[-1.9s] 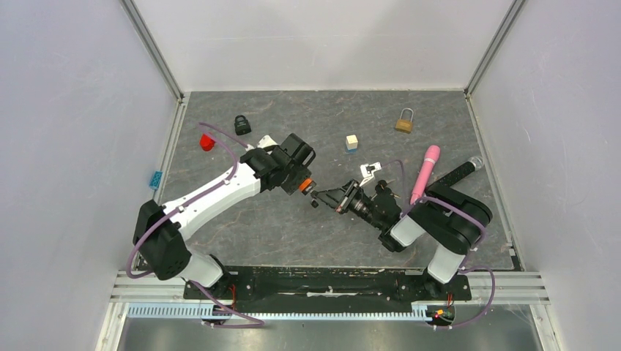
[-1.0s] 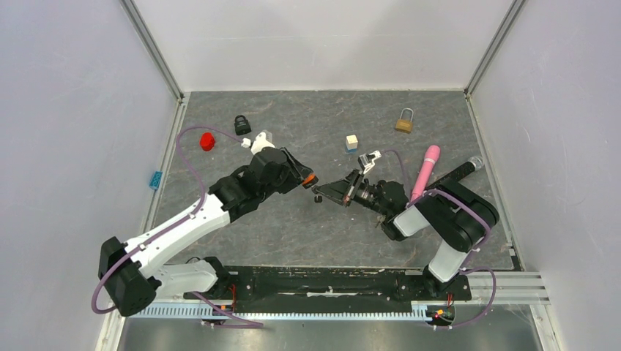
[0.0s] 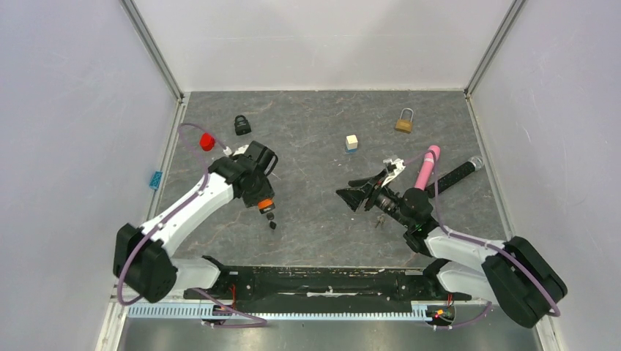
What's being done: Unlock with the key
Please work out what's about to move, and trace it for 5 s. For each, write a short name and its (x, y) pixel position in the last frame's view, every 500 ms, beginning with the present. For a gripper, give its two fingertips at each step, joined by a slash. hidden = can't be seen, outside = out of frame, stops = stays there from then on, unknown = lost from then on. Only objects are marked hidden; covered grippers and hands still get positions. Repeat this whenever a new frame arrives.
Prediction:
orange padlock: (265, 203) (272, 206) (284, 180) (287, 159) stops
small black-headed keys: (272, 221) (275, 227) (283, 200) (286, 176) (287, 171) stops
black padlock: (242, 125) (242, 125) (242, 125) hidden (242, 125) (242, 125) (243, 136) (243, 166) (264, 204) (277, 210) (278, 210)
robot's left gripper: (259, 202)/(269, 197) (266, 207)/(276, 204) (283, 169)/(292, 167) (276, 145)/(297, 141) (230, 119)/(250, 107) (233, 124)/(250, 114) (237, 131)/(249, 124) (238, 172)/(250, 163) (261, 212)/(274, 203) (270, 216)/(287, 202) (253, 197)/(272, 186)
robot's right gripper: (338, 189)/(348, 182) (349, 195)/(363, 188) (357, 195)/(373, 188) (366, 195)/(388, 188) (374, 192)/(400, 186) (378, 192)/(406, 186) (379, 191)/(407, 185) (377, 192)/(404, 186) (374, 200)/(399, 195) (373, 191)/(395, 188) (377, 187)/(387, 186)

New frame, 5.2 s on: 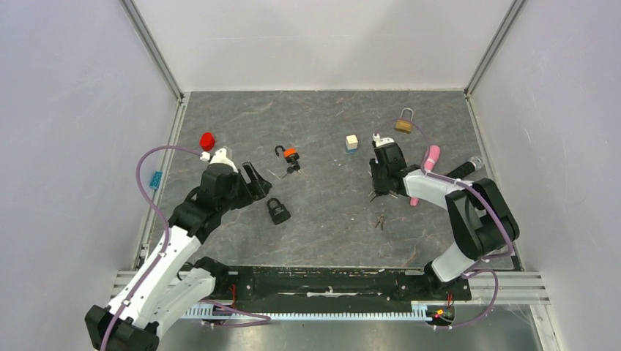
large bunch of black-headed keys: (379, 191) (365, 199) (354, 205) (352, 205) (350, 205) (346, 206) (341, 206) (341, 207) (341, 207) (342, 211) (345, 217)
robot's left gripper: (250, 193)/(269, 185) (268, 192)/(285, 187) (277, 194)/(294, 189) (268, 196)/(287, 191) (266, 200)/(285, 196) (267, 202)/(285, 197) (276, 200)/(293, 195) (281, 201)/(298, 195) (267, 202)/(286, 197) stops
robot's right gripper: (376, 184)/(381, 183) (364, 196)/(364, 196) (355, 200)/(361, 198) (351, 196)/(364, 192) (347, 197)/(358, 194) (343, 197)/(348, 195) (340, 202)/(343, 200) (340, 199)/(350, 194) (335, 201)/(346, 193) (334, 205)/(341, 197) (345, 221)/(355, 210)

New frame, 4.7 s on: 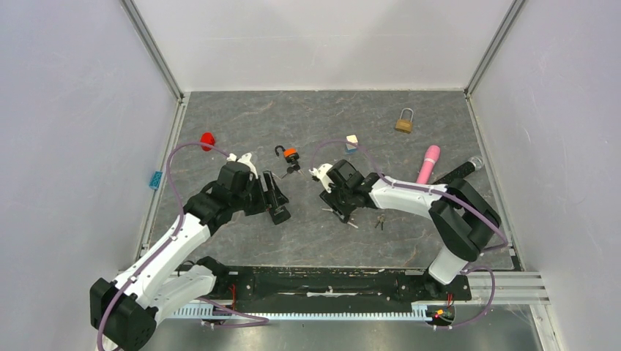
large bunch of black-headed keys: (343, 214) (346, 219) (341, 232) (344, 219) (345, 219) (346, 219) (344, 216) (338, 214) (340, 214) (351, 230) (351, 232)
robot's left gripper: (268, 205)/(287, 200) (271, 205)/(289, 200) (270, 206)/(288, 201) (261, 205)/(280, 201) (253, 199)/(273, 199) (259, 203)/(278, 203) (274, 203)/(292, 202) (291, 201)/(306, 193) (297, 201)/(311, 192) (290, 205)/(305, 197) (277, 202)/(295, 197)
robot's right gripper: (337, 212)/(344, 205) (347, 226)/(358, 215) (334, 247)/(343, 237) (317, 220)/(326, 208) (338, 217)/(343, 205) (342, 217)/(345, 209) (341, 213)/(344, 207) (329, 209)/(333, 203) (331, 209)/(335, 204) (348, 232)/(360, 219) (346, 231)/(360, 219)

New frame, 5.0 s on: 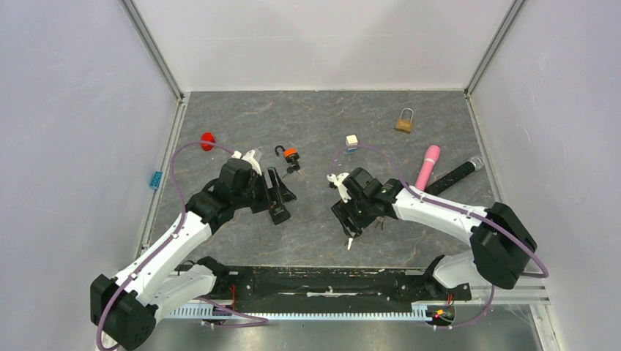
large bunch of black-headed keys: (351, 232) (350, 232) (348, 231) (347, 231) (348, 231) (349, 230) (346, 221) (333, 202) (318, 193) (320, 194) (323, 194)
robot's left gripper: (277, 203)/(295, 197) (275, 206)/(293, 200) (276, 207)/(293, 201) (284, 200)/(300, 195) (289, 199)/(304, 194) (289, 201)/(304, 195) (289, 201)/(304, 196) (294, 184)/(307, 182) (307, 159)/(316, 166) (315, 164)/(320, 173) (323, 174)/(323, 174)
robot's right gripper: (347, 232)/(361, 220) (349, 236)/(365, 230) (347, 228)/(353, 225) (335, 207)/(335, 207) (339, 217)/(345, 213) (344, 225)/(349, 221) (346, 218)/(346, 218) (331, 192)/(331, 191) (318, 186)/(318, 186) stops

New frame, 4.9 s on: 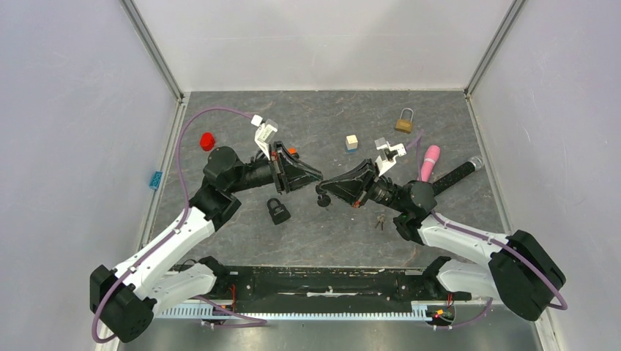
large bunch of black-headed keys: (323, 195) (325, 187) (326, 180) (326, 175) (325, 172) (327, 177) (331, 185) (335, 192) (336, 196) stops
robot's left gripper: (322, 173)/(323, 175) (320, 168)/(320, 168) (320, 156)/(320, 156) (321, 151)/(321, 151) (321, 149)/(321, 149) (291, 156)/(311, 155) (263, 201)/(289, 196) (265, 213)/(291, 206) (265, 213)/(287, 204) (268, 213)/(287, 204) (274, 212)/(286, 205)
robot's right gripper: (321, 183)/(321, 183) (326, 188)/(327, 177) (327, 178)/(331, 159) (325, 168)/(326, 161) (326, 164)/(326, 164) (330, 171)/(330, 171) (335, 180)/(335, 180) (337, 188)/(337, 187) stops

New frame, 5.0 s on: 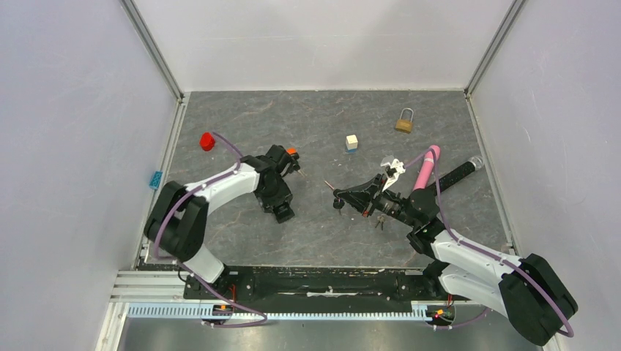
black padlock: (281, 209) (297, 182) (302, 183) (302, 184) (302, 183) (302, 183) (303, 184) (302, 189) (303, 192) (307, 192) (310, 184)
large bunch of black-headed keys: (337, 198) (322, 207) (322, 207) (322, 203) (323, 202) (322, 203) (323, 204) (323, 206) (322, 207) (322, 205) (325, 198)
robot's left gripper: (275, 210)/(287, 203) (295, 183)/(303, 172) (300, 184)/(306, 172) (300, 186)/(306, 173) (301, 185)/(306, 172) (301, 183)/(307, 171) (301, 184)/(308, 172) (299, 190)/(306, 178) (298, 194)/(305, 181) (303, 195)/(310, 183) (308, 184)/(314, 173)
robot's right gripper: (339, 192)/(339, 192) (324, 201)/(324, 201) (323, 202)/(323, 202) (322, 200)/(323, 199) (323, 198)/(323, 198) (323, 198)/(323, 198) (324, 197)/(325, 197) (324, 199)/(324, 199) (323, 203)/(323, 202) (321, 199)/(322, 199) (325, 190)/(325, 190)

